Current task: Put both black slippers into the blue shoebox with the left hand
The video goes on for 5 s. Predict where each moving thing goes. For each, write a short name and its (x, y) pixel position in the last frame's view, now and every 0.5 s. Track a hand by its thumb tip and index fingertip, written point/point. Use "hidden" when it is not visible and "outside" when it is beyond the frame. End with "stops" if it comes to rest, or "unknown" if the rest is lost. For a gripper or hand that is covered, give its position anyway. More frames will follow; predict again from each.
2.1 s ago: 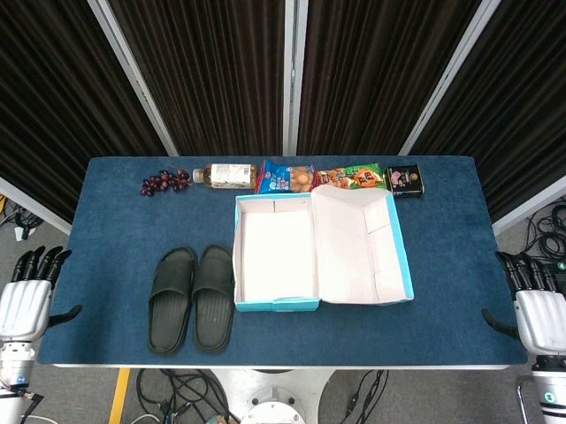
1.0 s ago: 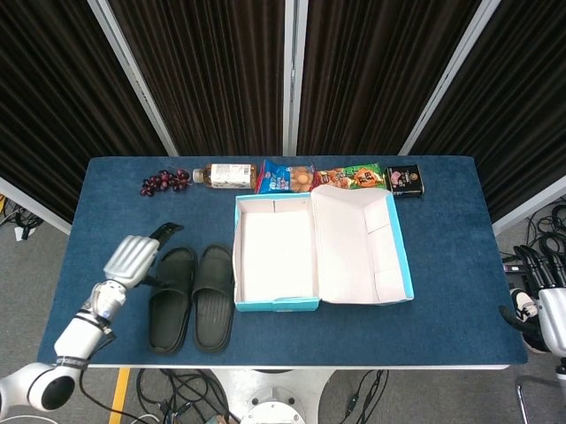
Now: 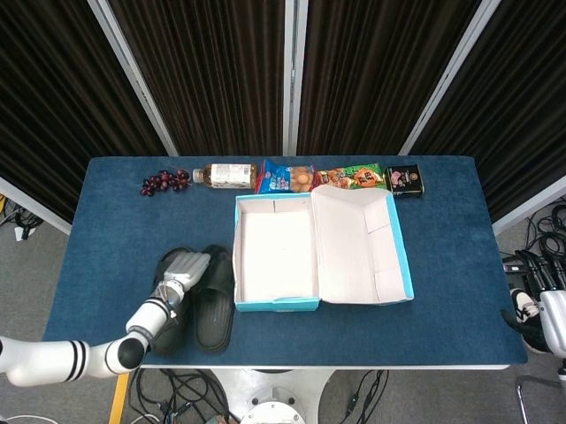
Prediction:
black slipper: (214, 298) (215, 292) (205, 262) (245, 240) (286, 234) (295, 235) (297, 244) (299, 250) stops
left robot hand: (200, 288)/(220, 259) (200, 281)/(217, 250) (186, 257)/(199, 216) (224, 235)/(230, 194) (266, 228)/(274, 190) (276, 231)/(283, 193) (279, 240)/(285, 205) (281, 248)/(288, 213) (283, 249)/(287, 202) (285, 259)/(294, 211) (288, 279)/(307, 242)
right robot hand: (502, 311)/(516, 252) (505, 311)/(519, 251) (508, 310)/(523, 249) (509, 306)/(523, 245) (512, 305)/(526, 243) (513, 305)/(528, 243) (513, 306)/(528, 244) (514, 307)/(529, 244) (515, 308)/(530, 246) (513, 309)/(527, 247) (510, 309)/(524, 247)

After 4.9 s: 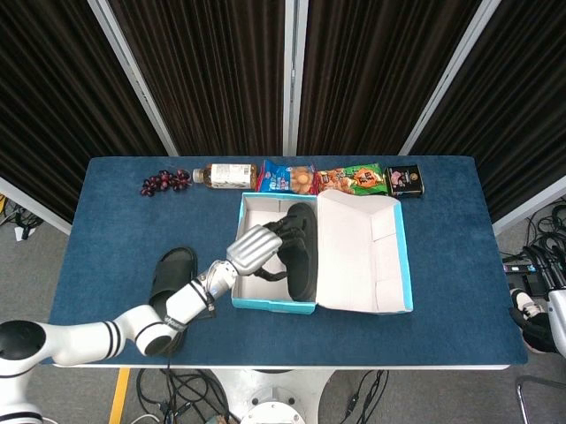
black slipper: (172, 299) (172, 299) (172, 299) (172, 299) (172, 299) (173, 298) (177, 258) (232, 242) (263, 237) (267, 245) (263, 249)
left robot hand: (287, 274)/(305, 234) (292, 301)/(313, 272) (288, 299)/(309, 263) (189, 273)/(211, 233) (160, 292)/(176, 248) (157, 290)/(172, 254) (160, 256)/(160, 217) (212, 240)/(216, 196) (242, 238)/(249, 194) (250, 244)/(256, 204) (246, 250)/(252, 213)

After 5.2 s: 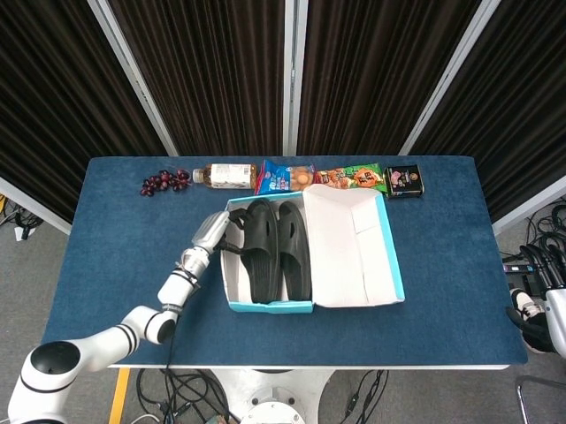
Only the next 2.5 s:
left robot hand: (244, 253)/(250, 216) (249, 260)/(256, 219) (250, 262)/(261, 211) (250, 266)/(263, 217) (249, 269)/(263, 223) (198, 251)/(204, 202)

